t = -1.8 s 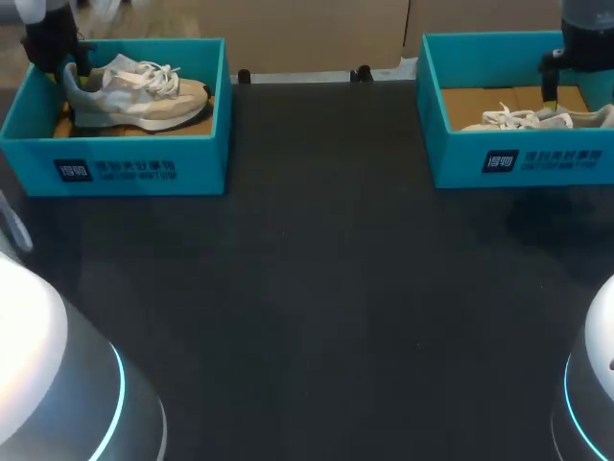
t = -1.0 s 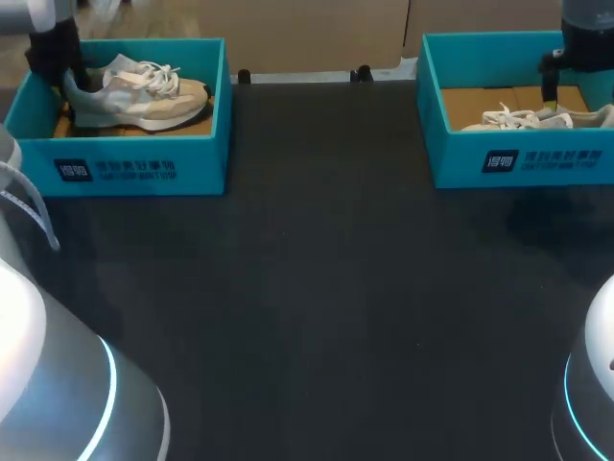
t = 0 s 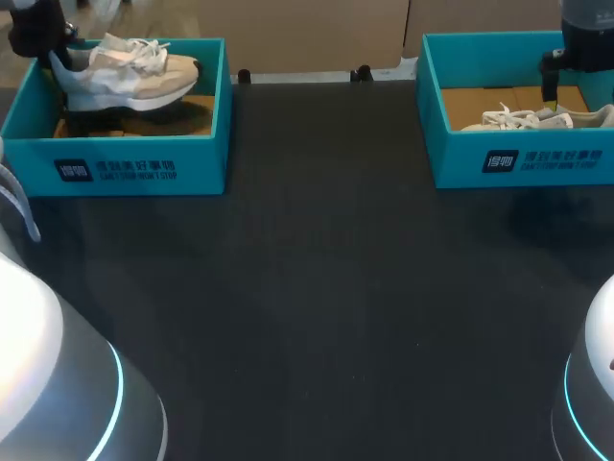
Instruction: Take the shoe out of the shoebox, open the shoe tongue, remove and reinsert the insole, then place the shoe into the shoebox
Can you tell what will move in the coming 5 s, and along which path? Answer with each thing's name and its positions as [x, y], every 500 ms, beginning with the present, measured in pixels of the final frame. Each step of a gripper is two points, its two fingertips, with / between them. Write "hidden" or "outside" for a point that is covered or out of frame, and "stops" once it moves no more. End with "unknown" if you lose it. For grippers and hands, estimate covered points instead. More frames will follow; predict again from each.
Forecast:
beige and white sneaker: [125, 77] [113, 54] [102, 27] [93, 15] [96, 17] [115, 18] [147, 40] [180, 56] [193, 59] [191, 61] [208, 78]
robot's left gripper: [64, 79]/[57, 78] [49, 53]/[42, 51] [33, 27]/[25, 26] [23, 16]/[15, 15] [27, 17]/[19, 16] [39, 19]/[30, 17] [68, 35]/[59, 33] [104, 53]/[95, 51] [112, 62]/[103, 61] [110, 64]/[101, 62] [123, 77]/[113, 75]

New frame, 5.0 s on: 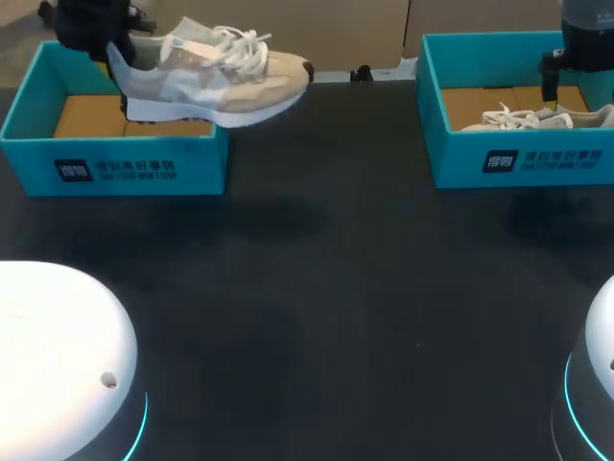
beige and white sneaker: [208, 78] [235, 111] [275, 140] [319, 171] [347, 206] [347, 240] [345, 263] [343, 274] stops
robot's left gripper: [123, 77]/[113, 75] [141, 113]/[130, 111] [177, 141]/[167, 140] [218, 170]/[207, 168] [245, 210]/[235, 209] [247, 239]/[237, 238] [251, 264]/[241, 263] [253, 273]/[243, 272] [259, 281]/[246, 280] [281, 269]/[244, 269] [278, 241]/[235, 249]

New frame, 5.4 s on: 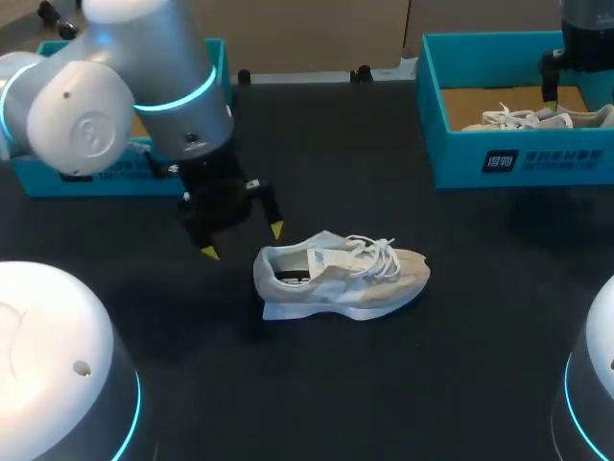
robot's left gripper: [273, 234]/[221, 252] [238, 229]/[189, 257] [231, 228]/[185, 258] [220, 220]/[181, 260] [202, 220]/[181, 266] [188, 232]/[179, 278] [191, 248]/[188, 292] [191, 245]/[189, 288] [210, 253]/[213, 294] [237, 259]/[241, 301] [250, 260]/[252, 301]

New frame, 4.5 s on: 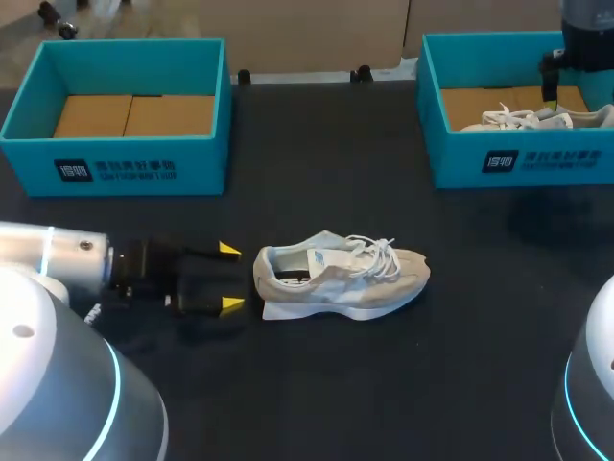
robot's left gripper: [237, 259]/[241, 301] [250, 260]/[252, 301] [257, 264]/[258, 305] [271, 262]/[275, 303] [280, 266]/[286, 307] [290, 266]/[297, 306] [292, 261]/[297, 298] stops
robot's right gripper: [557, 109]/[612, 101] [557, 109]/[612, 101] [557, 109]/[612, 101] [557, 109]/[612, 101] [557, 109]/[612, 101] [557, 109]/[612, 101] [557, 109]/[612, 101] [557, 109]/[612, 101] [555, 115]/[610, 106] [504, 142]/[559, 129] [504, 142]/[558, 127]

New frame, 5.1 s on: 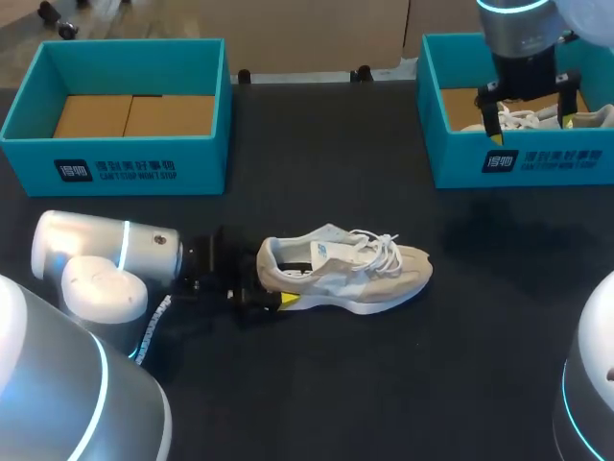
robot's right gripper: [504, 142]/[558, 127] [479, 154]/[532, 136] [451, 172]/[503, 153] [450, 171]/[503, 153] [409, 197]/[461, 178] [385, 207]/[439, 193] [370, 216]/[424, 203] [322, 234]/[377, 224] [304, 243]/[356, 231] [302, 251]/[351, 238] [310, 261]/[357, 249]

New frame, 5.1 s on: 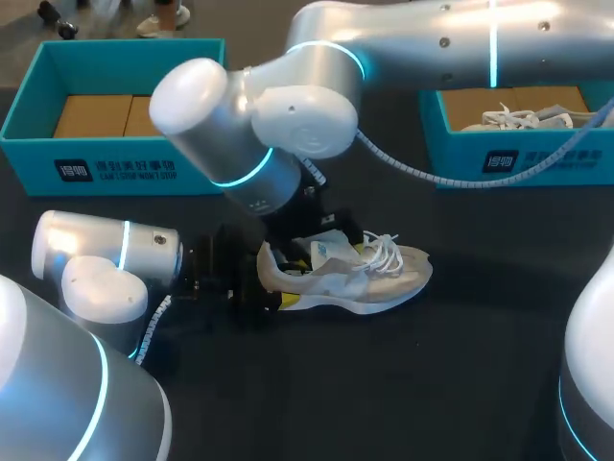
robot's right gripper: [312, 264]/[358, 251] [329, 266]/[371, 251] [351, 250]/[364, 245] [371, 238]/[379, 236] [390, 235]/[394, 234] [402, 241]/[414, 238] [414, 248]/[439, 244] [421, 258]/[449, 254] [417, 253]/[450, 249] [384, 221]/[435, 208] [340, 214]/[386, 182]

